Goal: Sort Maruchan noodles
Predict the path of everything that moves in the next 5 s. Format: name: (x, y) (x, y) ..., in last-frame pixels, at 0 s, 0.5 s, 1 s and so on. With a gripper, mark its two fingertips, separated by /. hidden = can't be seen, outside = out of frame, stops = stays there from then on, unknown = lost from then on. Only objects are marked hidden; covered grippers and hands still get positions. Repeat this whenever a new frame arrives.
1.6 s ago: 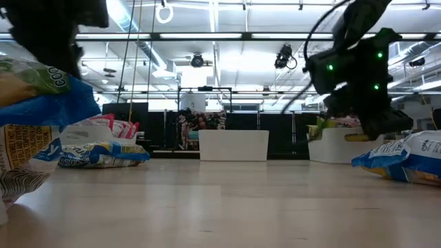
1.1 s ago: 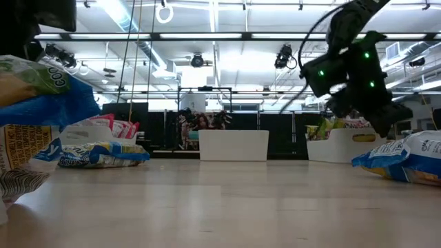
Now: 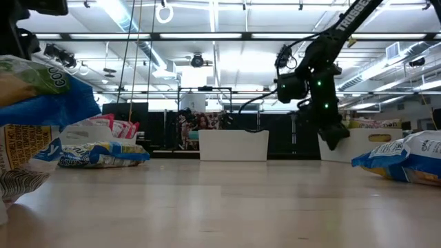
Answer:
blue and yellow noodle packet: (102, 154) (103, 155) (118, 155) (181, 155) (240, 155) (265, 156) (269, 156) (272, 156) (279, 156) (285, 156) (285, 156)
robot's left gripper: (36, 89)/(27, 78) (12, 138)/(11, 144) (59, 166)/(67, 170) (141, 160)/(147, 163) (200, 158)/(205, 165) (225, 142)/(229, 147) (183, 142)/(183, 147) (153, 145)/(153, 143) (154, 132)/(158, 130) (153, 130)/(157, 128) (150, 129)/(154, 125)
robot's right gripper: (332, 150)/(330, 146) (305, 123)/(304, 121) (306, 106)/(301, 105) (268, 83)/(266, 82) (265, 151)/(263, 147) (283, 134)/(279, 132) (236, 122)/(234, 119) (232, 160)/(228, 154) (247, 171)/(244, 166) (243, 141)/(243, 141) (253, 136)/(249, 133)

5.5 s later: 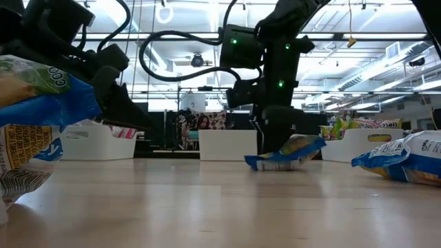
blue and yellow noodle packet: (286, 154) (262, 143) (238, 132) (214, 121) (210, 131) (210, 136) (208, 138) (207, 139) (206, 139) (208, 139) (212, 139)
robot's left gripper: (150, 127)/(154, 125) (151, 128)/(156, 126) (151, 129)/(155, 127) (151, 128)/(156, 127) (151, 128)/(155, 127) (150, 130)/(155, 128) (150, 130)/(154, 129) (150, 130)/(154, 129) (149, 126)/(155, 125) (168, 125)/(173, 129) (183, 148)/(187, 153)
robot's right gripper: (267, 172)/(263, 166) (248, 154)/(247, 154) (214, 72)/(215, 72) (210, 111)/(210, 111) (206, 121)/(207, 121) (205, 127)/(206, 127) (214, 117)/(216, 117) (238, 142)/(239, 140) (227, 147)/(227, 147) (226, 149)/(226, 149) (220, 152)/(220, 152)

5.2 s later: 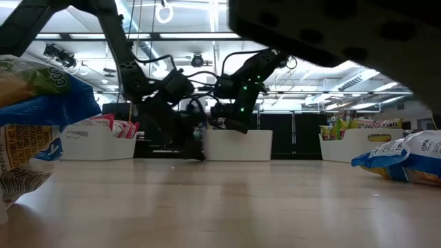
blue soy sauce Maruchan packet: (412, 158) (412, 158) (412, 158) (412, 158) (412, 158) (412, 158) (395, 158) (331, 156) (310, 156) stops
robot's left gripper: (201, 155)/(204, 160) (209, 153)/(213, 160) (200, 153)/(204, 160) (184, 117)/(189, 122) (170, 94)/(174, 100) (127, 84)/(130, 91) (119, 79)/(121, 85) (120, 79)/(122, 86) (121, 81)/(124, 87) (124, 87)/(129, 93) (124, 87)/(128, 91)
robot's right gripper: (223, 153)/(223, 153) (213, 149)/(213, 149) (226, 145)/(226, 145) (249, 78)/(249, 78) outside outside outside (310, 115)/(309, 115) (332, 110)/(319, 110) (323, 125)/(314, 140) (306, 120)/(314, 146)

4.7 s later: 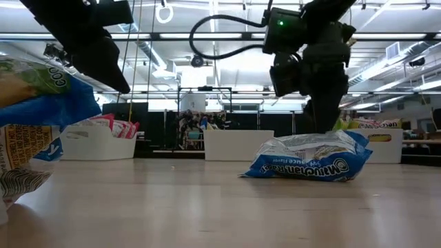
blue and yellow noodle packet: (215, 139) (215, 139) (215, 139) (215, 139) (215, 139) (215, 139) (215, 139) (226, 139) (238, 139) (243, 139) (245, 139)
blue soy sauce Maruchan packet: (311, 157) (312, 157) (307, 154) (269, 121) (252, 92) (252, 117) (254, 128) (273, 129) (287, 129) (292, 129) (295, 129)
plain white bin: (238, 145) (238, 145) (238, 145) (238, 145) (238, 145) (238, 145) (238, 145) (251, 145) (265, 145) (270, 145) (273, 145)
robot's left gripper: (126, 87)/(130, 93) (121, 87)/(125, 91) (123, 83)/(126, 88) (146, 101)/(145, 105) (154, 107)/(157, 112) (172, 113)/(177, 113) (172, 126)/(178, 128) (190, 148)/(198, 150) (203, 140)/(211, 140) stops
robot's right gripper: (321, 131)/(320, 145) (304, 130)/(317, 156) (314, 149)/(316, 156) (263, 97)/(264, 98) (258, 82)/(258, 82) (252, 107)/(252, 107) (251, 118)/(251, 118) (273, 120)/(274, 120) (287, 126)/(288, 125) (286, 118)/(287, 118) (296, 125)/(296, 124)

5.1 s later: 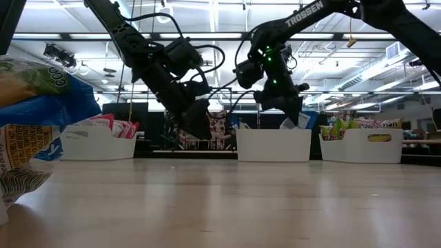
blue and yellow noodle packet: (246, 139) (247, 139) (254, 139) (251, 139) (228, 137) (219, 134) stops
blue soy sauce Maruchan packet: (296, 129) (287, 130) (298, 130) (291, 134) (264, 138) (252, 136) (241, 132) (231, 130) (230, 133) stops
plain white bin: (274, 145) (275, 145) (284, 145) (280, 145) (256, 145) (245, 145) stops
robot's left gripper: (204, 139)/(212, 140) (214, 131)/(220, 133) (212, 132)/(219, 134) (208, 133)/(215, 135) (198, 119)/(205, 121) (186, 140)/(193, 141) (209, 150)/(219, 152) (213, 144)/(223, 146) (208, 147)/(218, 149) (206, 149)/(216, 151) (205, 149)/(215, 151)
robot's right gripper: (298, 125)/(299, 125) (278, 129)/(278, 128) (304, 123)/(304, 123) (303, 135)/(303, 135) (259, 141)/(260, 141) (247, 129)/(247, 129) (234, 126)/(234, 126) (216, 122)/(217, 123) (216, 126)/(221, 127) (217, 113)/(228, 117) (253, 116)/(256, 111)

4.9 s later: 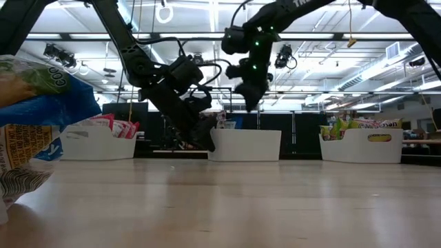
robot's left gripper: (205, 149)/(215, 151) (206, 148)/(216, 150) (205, 138)/(214, 139) (199, 144)/(207, 144) (201, 142)/(210, 142) (194, 142)/(202, 142) (193, 143)/(203, 143) (194, 143)/(205, 143) (193, 145)/(202, 145) (193, 146)/(202, 146) (190, 147)/(195, 149)
robot's right gripper: (247, 112)/(252, 108) (234, 126)/(239, 125) (233, 68)/(236, 72) outside/(303, 3) outside outside outside outside outside outside outside/(423, 134)

